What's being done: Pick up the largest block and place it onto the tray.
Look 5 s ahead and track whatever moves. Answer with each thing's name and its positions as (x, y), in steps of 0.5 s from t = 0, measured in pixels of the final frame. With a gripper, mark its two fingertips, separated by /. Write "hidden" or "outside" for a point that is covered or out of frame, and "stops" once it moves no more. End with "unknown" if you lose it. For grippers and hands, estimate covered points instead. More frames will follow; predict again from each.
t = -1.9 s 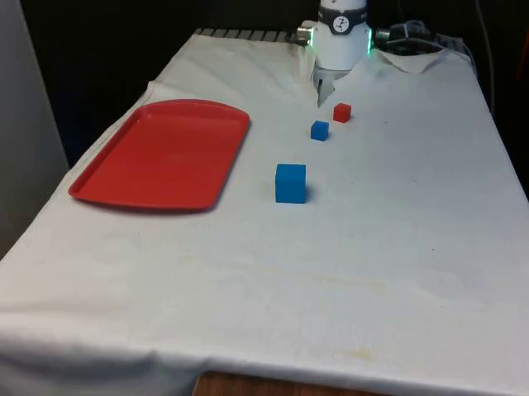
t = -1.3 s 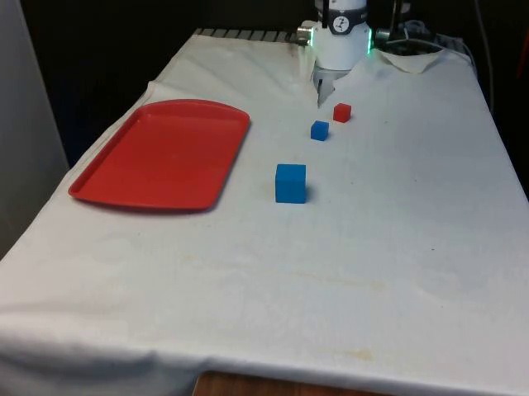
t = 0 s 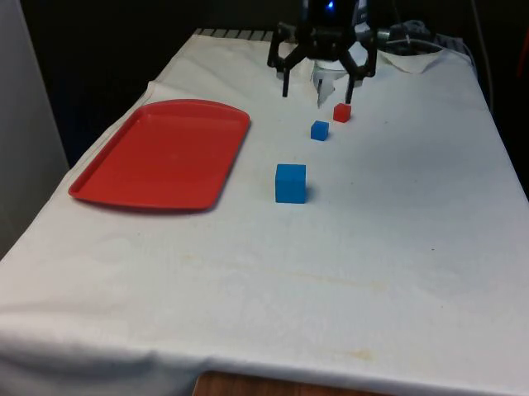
large blue block: (291, 183) (291, 183) (291, 183) (291, 183) (291, 183) (291, 183) (292, 183) (290, 174) (288, 163) (285, 152) (285, 134)
black two-finger gripper: (284, 97)/(348, 103) (274, 119)/(335, 125) (269, 139)/(329, 145) (269, 155)/(326, 159) (266, 168)/(322, 173) (264, 178)/(319, 183) (273, 183)/(310, 187) (273, 175)/(307, 178) (270, 163)/(305, 167) (268, 152)/(303, 155) (267, 135)/(304, 137)

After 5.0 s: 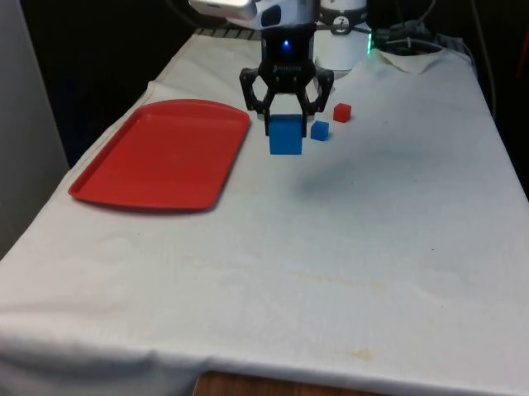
large blue block: (285, 134) (278, 119) (253, 115) (228, 111) (204, 107) (180, 106) (163, 112) (150, 124) (148, 139) (152, 146) (156, 150)
black two-finger gripper: (267, 135)/(304, 137) (259, 120)/(298, 121) (234, 116)/(272, 117) (210, 111)/(246, 113) (186, 108)/(221, 110) (163, 107)/(197, 110) (146, 113)/(179, 116) (134, 125)/(165, 129) (133, 140)/(163, 144) (137, 145)/(166, 149) (139, 147)/(172, 151)

